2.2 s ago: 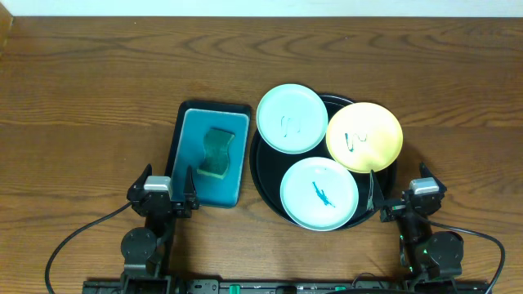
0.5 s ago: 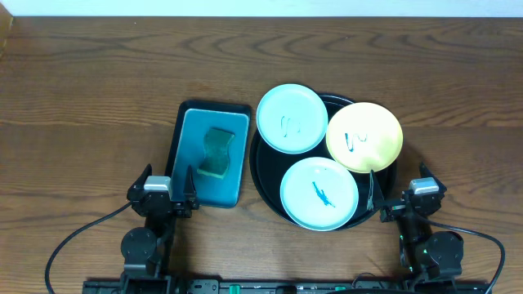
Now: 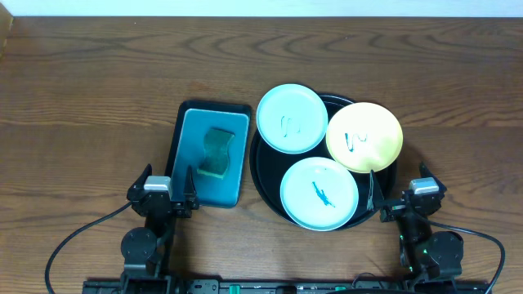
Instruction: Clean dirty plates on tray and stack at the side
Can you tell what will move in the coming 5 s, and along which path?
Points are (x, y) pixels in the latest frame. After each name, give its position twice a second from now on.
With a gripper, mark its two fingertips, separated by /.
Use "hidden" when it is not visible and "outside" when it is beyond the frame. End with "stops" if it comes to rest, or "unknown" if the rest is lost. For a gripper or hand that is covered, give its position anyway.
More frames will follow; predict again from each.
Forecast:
robot's left gripper: (152, 167)/(189, 168) (152, 167)/(189, 168) (152, 167)/(189, 168) (152, 167)/(189, 168) (152, 167)/(189, 168) (152, 168)/(188, 169) (156, 166)/(192, 165) (180, 184)/(212, 182) (182, 191)/(213, 188) (173, 186)/(207, 180) (167, 183)/(202, 178)
robot's right gripper: (373, 171)/(418, 164) (373, 171)/(418, 164) (373, 171)/(418, 164) (373, 171)/(418, 164) (373, 171)/(418, 164) (373, 171)/(418, 164) (372, 171)/(418, 164) (372, 171)/(418, 164) (372, 172)/(416, 166) (374, 172)/(418, 168) (366, 174)/(408, 171)

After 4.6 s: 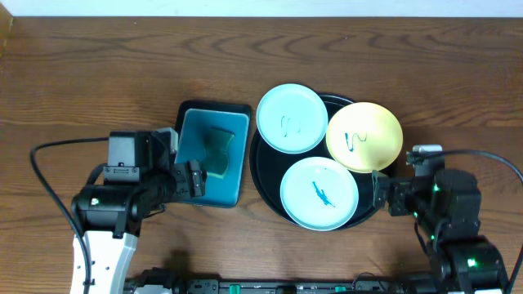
green and yellow sponge: (216, 153) (216, 153) (216, 153) (216, 153) (216, 153) (216, 153) (211, 150) (203, 145) (208, 148) (209, 142) (210, 135)
robot's left gripper: (170, 180)/(205, 175) (167, 175)/(202, 170) (155, 129)/(192, 125) (186, 139)/(214, 139) (197, 146)/(221, 146) (203, 147)/(225, 148) (215, 155)/(217, 155) (201, 143)/(203, 142) (207, 162)/(209, 162) (205, 153)/(208, 153) (209, 132)/(211, 133)
robot's right gripper: (374, 172)/(419, 169) (360, 171)/(401, 167) (357, 173)/(391, 170) (358, 177)/(386, 175) (358, 177)/(385, 176) (358, 177)/(385, 176) (358, 177)/(385, 176) (355, 185)/(379, 184) (352, 187)/(371, 187) (343, 182)/(357, 181) (347, 179)/(350, 179)

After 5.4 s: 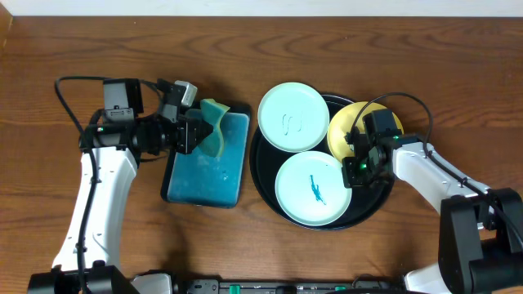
green and yellow sponge: (212, 128) (212, 127) (199, 121) (197, 120) (190, 119) (189, 119) (197, 127) (213, 143) (225, 154) (232, 159) (237, 157)
robot's left gripper: (209, 128)/(210, 128) (207, 126)/(209, 126) (195, 121)/(196, 121) (193, 120)/(194, 120) (184, 119)/(185, 119) (184, 119)/(185, 119) (204, 130)/(205, 130) (211, 144)/(213, 144) (229, 155)/(231, 155) (230, 157)/(231, 157) (234, 163)/(236, 163)

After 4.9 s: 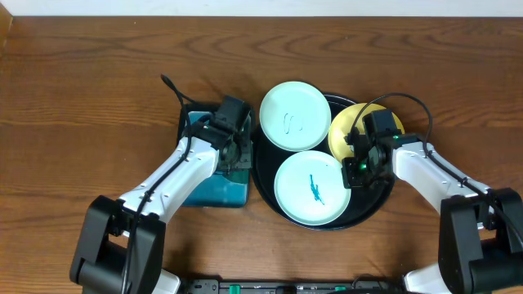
green and yellow sponge: (238, 160) (259, 150) (300, 171) (317, 186) (304, 180) (302, 180) (313, 186) (306, 184) (298, 182) (291, 180) (239, 150)
robot's left gripper: (237, 159)/(239, 159) (248, 139)/(249, 139) (306, 172)/(308, 172) (319, 188)/(321, 188) (300, 184)/(302, 184) (313, 176)/(315, 176) (307, 188)/(309, 188) (308, 166)/(309, 166) (307, 182)/(309, 182) (288, 181)/(290, 181) (234, 153)/(236, 153)

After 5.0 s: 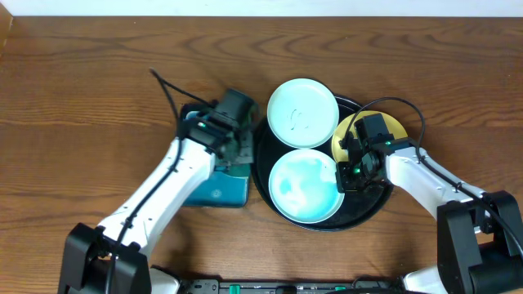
green and yellow sponge: (239, 150) (220, 157) stops
light blue plate: (306, 185) (297, 192) (317, 174) (320, 156) (313, 140) (318, 136) (352, 128) (443, 126) (457, 145) (442, 146) (441, 146)
robot's left gripper: (234, 153)/(236, 153) (215, 158)/(217, 158) stops
robot's right gripper: (339, 185)/(339, 185) (331, 181)/(331, 181) (361, 156)/(361, 156) (353, 145)/(353, 145) (336, 135)/(336, 135) (339, 134)/(339, 134) (376, 130)/(376, 130) (475, 150)/(475, 150) (483, 175)/(483, 175) (439, 136)/(450, 145) (392, 140)/(404, 143)

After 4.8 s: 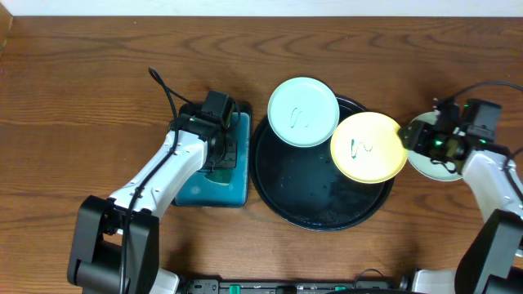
green and yellow sponge: (221, 159) (221, 159) (221, 159) (234, 152) (283, 168) (321, 179) (319, 174) (317, 169) (308, 175) (270, 164) (229, 151)
mint green plate: (303, 112) (294, 111) (290, 114) (290, 114) (290, 114) (291, 113) (293, 113) (296, 112) stops
yellow plate: (369, 147) (363, 140) (346, 167) (319, 187) (316, 187) stops
robot's left gripper: (218, 160)/(220, 160) (218, 160)/(220, 160) (218, 159)/(220, 159) (235, 152)/(237, 152) (300, 161)/(302, 161) (317, 181)/(319, 181) (285, 175)/(286, 175) (309, 159)/(310, 160) (303, 178)/(305, 178) (286, 159)/(288, 159) (223, 147)/(226, 146)
robot's right gripper: (399, 132)/(415, 138) (397, 147)/(397, 147) (381, 170)/(381, 170) (354, 184)/(354, 184) (348, 183)/(348, 183) (349, 186)/(349, 186) (346, 187)/(346, 187) (348, 187)/(348, 187) (348, 188)/(348, 188) (346, 187)/(352, 188) (349, 186)/(349, 186)

